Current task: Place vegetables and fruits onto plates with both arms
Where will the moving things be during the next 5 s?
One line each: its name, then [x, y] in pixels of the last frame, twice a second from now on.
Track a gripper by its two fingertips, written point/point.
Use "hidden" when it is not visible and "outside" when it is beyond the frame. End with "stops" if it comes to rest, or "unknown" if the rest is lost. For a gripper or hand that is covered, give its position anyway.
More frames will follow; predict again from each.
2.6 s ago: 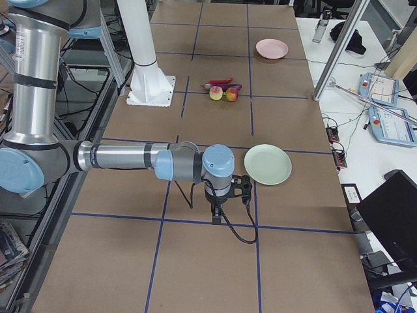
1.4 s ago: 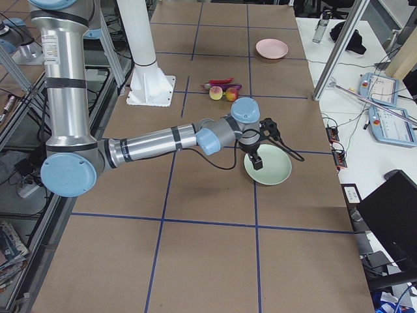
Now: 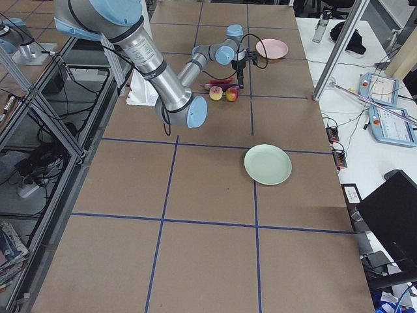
red-yellow pomegranate: [232, 95] [232, 95] [233, 94] [236, 96] [254, 125] [269, 150] [267, 157] [265, 164] [264, 170] stops
robot's right gripper: [241, 79]/[241, 89] [235, 86]/[236, 95] [232, 91]/[233, 99] [236, 88]/[237, 96] [260, 102]/[263, 111] [267, 150]/[274, 160] [262, 163]/[269, 175] [263, 146]/[272, 160] [250, 103]/[253, 115] [223, 86]/[223, 96] [217, 86]/[216, 95]

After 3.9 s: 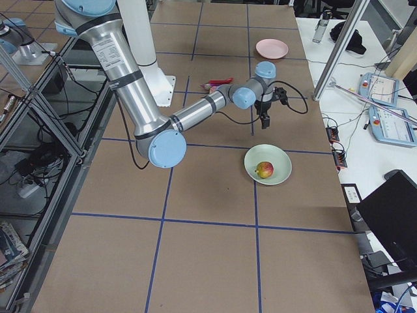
yellow-pink peach: [216, 93] [216, 93] [216, 93] [216, 93] [225, 104] [241, 124] [257, 144] [257, 153] hidden hidden hidden
robot's right gripper: [257, 113]/[262, 126] [229, 88]/[229, 99] [218, 86]/[217, 95] [216, 89]/[216, 98] [225, 87]/[225, 94] [251, 107]/[254, 115] [260, 141]/[265, 150] [264, 139]/[271, 153] [271, 132]/[278, 147] [245, 168]/[251, 188] [224, 186]/[227, 208]

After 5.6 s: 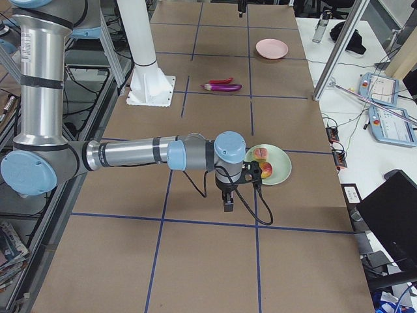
purple eggplant: [223, 87] [223, 87] [223, 87] [223, 87] [223, 87] [229, 83] [253, 63] [267, 53] [274, 48] stops
robot's left gripper: [242, 15]/[239, 19] [235, 45]/[234, 51] [228, 66]/[229, 74] [224, 81]/[226, 90] [223, 86]/[224, 93] [228, 85]/[229, 87] [253, 64]/[254, 66] [270, 52]/[271, 54] [273, 48]/[273, 52] [270, 46]/[271, 52] [245, 60]/[247, 67]

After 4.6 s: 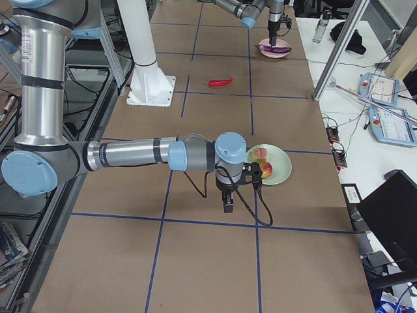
red chili pepper: [221, 82] [221, 82] [221, 82] [222, 82] [237, 70] [261, 50] [278, 36] [280, 45] stops
robot's left gripper: [269, 47]/[270, 53] [240, 63]/[243, 70] [216, 78]/[218, 86] [211, 83]/[212, 88] [223, 77]/[223, 79] [253, 51]/[253, 53] [269, 38]/[269, 40] [272, 32]/[272, 40] [272, 16]/[271, 22] outside outside

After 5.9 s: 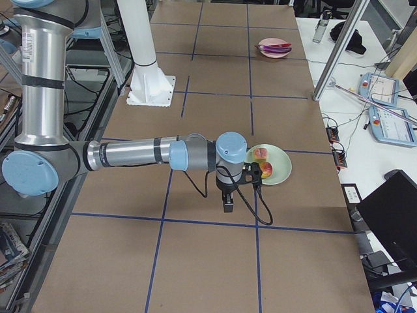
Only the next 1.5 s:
robot's right gripper: [225, 186]/[227, 209] [223, 192]/[224, 214] [217, 195]/[218, 217] [217, 194]/[218, 217]

